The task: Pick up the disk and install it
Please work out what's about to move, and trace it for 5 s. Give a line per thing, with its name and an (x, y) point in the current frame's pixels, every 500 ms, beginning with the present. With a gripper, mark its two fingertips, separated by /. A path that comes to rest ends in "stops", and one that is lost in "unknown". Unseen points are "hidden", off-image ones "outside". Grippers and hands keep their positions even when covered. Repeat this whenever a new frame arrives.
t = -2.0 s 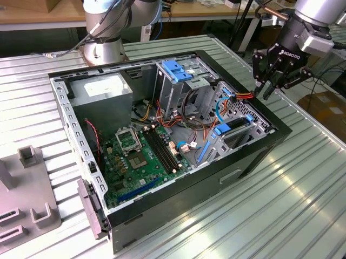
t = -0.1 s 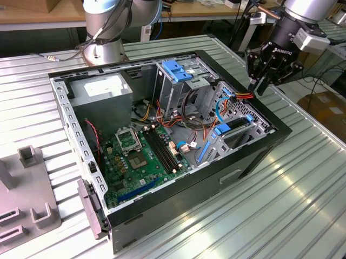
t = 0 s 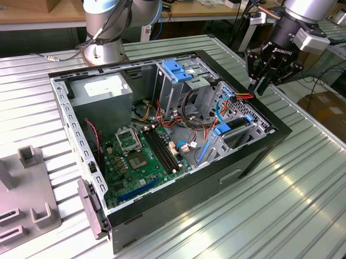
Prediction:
gripper: (250, 90)/(258, 91) (249, 91)/(257, 92) (249, 91)/(257, 93) (249, 92)/(257, 93) (250, 92)/(255, 93) (252, 92)/(254, 92) (252, 91)/(255, 92) (251, 92)/(254, 92) (249, 92)/(252, 93) stops

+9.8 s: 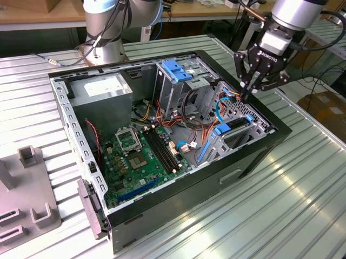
power cable with black connector: (236, 96) (235, 96) (234, 96) (233, 96) (233, 96) (233, 97) (233, 98) (233, 99) (233, 101) stops
gripper: (243, 94)/(245, 96) (243, 94)/(245, 96) (241, 95)/(243, 96) (239, 96)/(242, 97) (239, 96)/(241, 97) (240, 97)/(242, 99) (240, 97)/(242, 99) (241, 99)/(243, 101) (241, 100)/(243, 102) (241, 102)/(243, 103) (240, 104)/(242, 105)

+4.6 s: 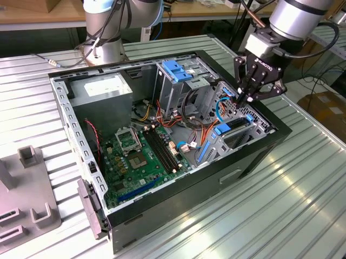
power cable with black connector: (233, 102) (233, 103) (233, 104) (234, 106) (234, 106) (234, 106) (234, 107) (233, 108) stops
gripper: (241, 102)/(243, 104) (240, 104)/(242, 106) (241, 106)/(244, 108) (243, 108)/(245, 109) (243, 108)/(246, 110) (243, 108)/(246, 110) (244, 108)/(246, 110) (243, 110)/(245, 112) stops

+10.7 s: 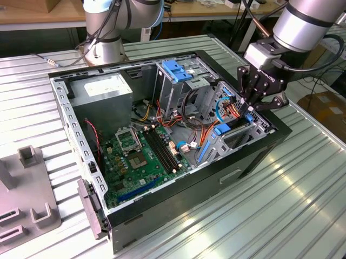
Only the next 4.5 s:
gripper: (244, 112)/(244, 112) (244, 112)/(244, 112) (244, 112)/(245, 112) (245, 111)/(245, 112) (245, 110)/(245, 110) (247, 107)/(247, 107) (245, 107)/(245, 107) (247, 102)/(247, 102) (248, 96)/(248, 97) (251, 89)/(251, 89)

